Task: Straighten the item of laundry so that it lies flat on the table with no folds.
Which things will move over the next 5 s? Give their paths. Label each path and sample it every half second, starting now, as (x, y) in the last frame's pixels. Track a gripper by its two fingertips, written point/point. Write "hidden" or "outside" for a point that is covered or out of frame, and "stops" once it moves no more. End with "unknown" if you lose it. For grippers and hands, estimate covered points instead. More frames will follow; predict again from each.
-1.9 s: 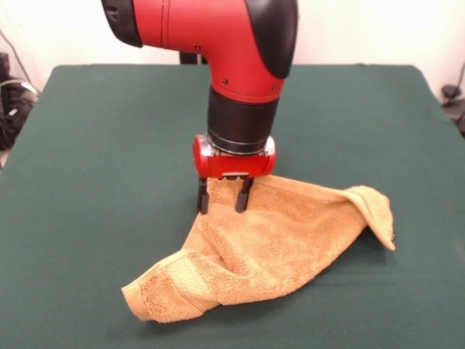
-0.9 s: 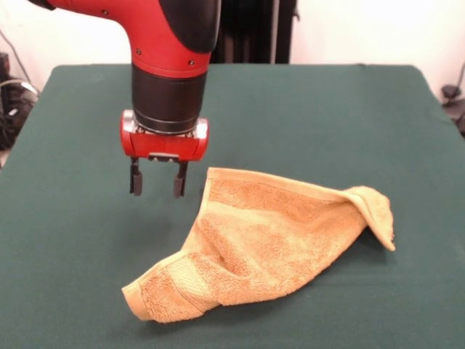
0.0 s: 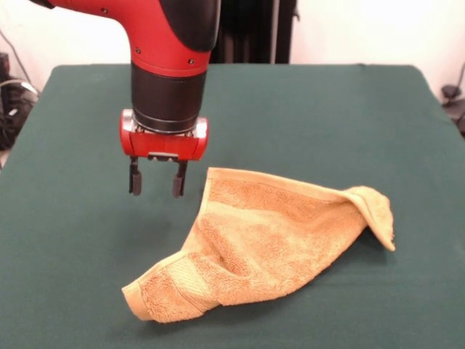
gripper: (176, 194)/(145, 192) (175, 194)/(145, 192) (175, 194)/(145, 192) (175, 194)/(145, 192) (176, 194)/(145, 192) (203, 202)/(172, 201) (236, 210)/(205, 211) (224, 213)/(195, 213) (217, 214)/(188, 214) stops

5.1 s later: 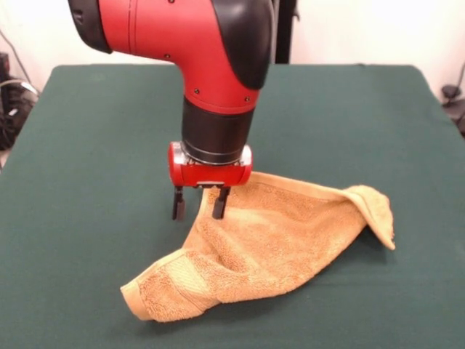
orange towel: (259, 241) (258, 243) (258, 243) (258, 243) (258, 243) (257, 243) (257, 243) (256, 243) (248, 241) (188, 240) (160, 238)
gripper: (216, 216)/(187, 217) (215, 221)/(186, 221) (215, 221)/(186, 221) (215, 221)/(186, 221) (214, 222)/(192, 221) (210, 223)/(210, 223) (210, 223)/(210, 223) (209, 223)/(209, 223) (204, 221)/(204, 221) (157, 218)/(157, 218) (123, 217)/(123, 217)

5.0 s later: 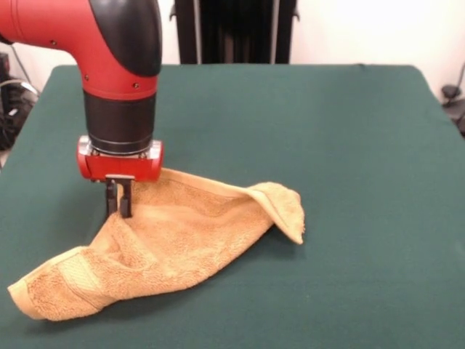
orange towel: (161, 238) (158, 238) (156, 239) (150, 241) (146, 242) (145, 241) (143, 237) (139, 232) (137, 230) (134, 223) (130, 216)
gripper: (124, 217)/(124, 217) (121, 216)/(121, 216) (120, 217)/(120, 217) (112, 220)/(112, 220) (110, 221)/(110, 221) (110, 221)/(110, 221) (111, 214)/(111, 214) (109, 209)/(109, 209) (108, 205)/(108, 205) (106, 198)/(106, 198) (104, 189)/(104, 189)

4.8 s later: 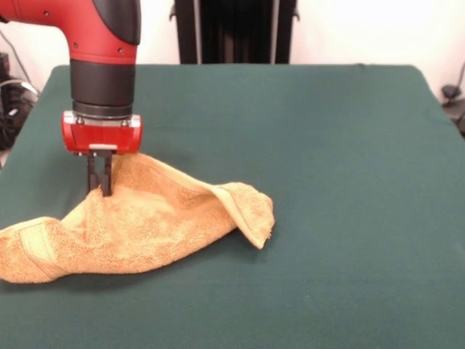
orange towel: (132, 220) (128, 211) (123, 205) (121, 201) (118, 194) (117, 188) (117, 188) (117, 185) (118, 180) (118, 171) (118, 168)
gripper: (105, 195)/(105, 195) (102, 185)/(102, 185) (100, 179)/(100, 179) (98, 176)/(98, 176) (98, 169)/(98, 169) (98, 163)/(98, 163) (98, 161)/(98, 161) (100, 160)/(100, 160) (104, 153)/(104, 153) (108, 144)/(108, 144) (110, 139)/(110, 139)

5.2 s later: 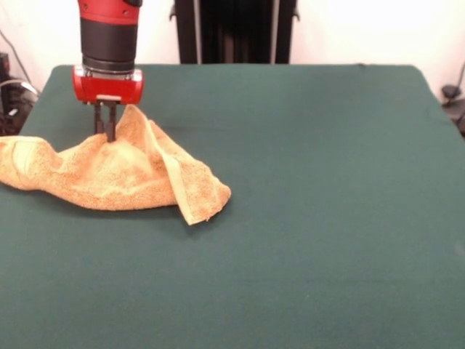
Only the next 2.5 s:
orange towel: (118, 167) (121, 163) (137, 157) (154, 154) (173, 150) (195, 147)
gripper: (111, 139)/(111, 139) (117, 135)/(117, 135) (145, 126)/(145, 126) (178, 117)/(178, 117) (204, 114)/(204, 114) (239, 114)/(239, 114)

